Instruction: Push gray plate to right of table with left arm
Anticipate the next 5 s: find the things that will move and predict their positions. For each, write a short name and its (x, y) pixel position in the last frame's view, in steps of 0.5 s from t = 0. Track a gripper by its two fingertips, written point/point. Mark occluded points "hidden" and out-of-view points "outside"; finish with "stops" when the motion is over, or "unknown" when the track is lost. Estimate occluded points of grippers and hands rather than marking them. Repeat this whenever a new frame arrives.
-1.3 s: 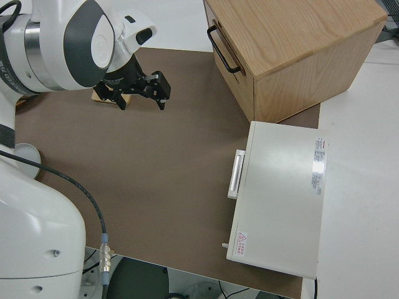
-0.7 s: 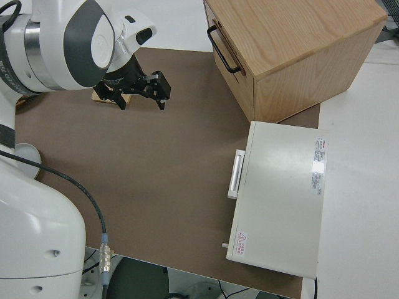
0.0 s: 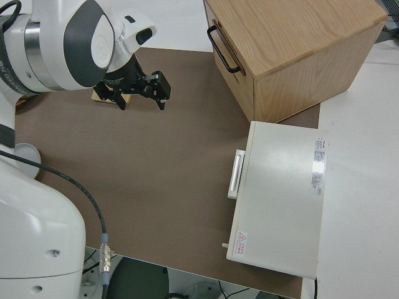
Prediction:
gray plate: (19, 164) (19, 164) (19, 164) (19, 164) (19, 164) (19, 164) (19, 164) (19, 164) (22, 163) (26, 161) (43, 159)
left gripper: outside outside outside outside outside outside outside (3, 164)/(1, 160) (6, 162)/(4, 159) (9, 160)/(8, 157) (27, 158)/(26, 156)

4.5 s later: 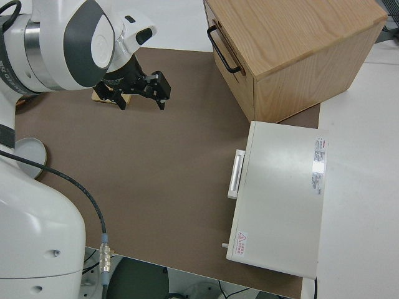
gray plate: (25, 161) (42, 159) (59, 158) (95, 156) (130, 155) (137, 155) (140, 155) stops
left gripper: (8, 160)/(7, 158) (26, 159)/(25, 156) (43, 157)/(42, 154) (77, 157)/(77, 154) (111, 157)/(111, 154) (106, 151)/(100, 148) (95, 144)/(81, 141) (84, 136)/(63, 134) outside outside outside

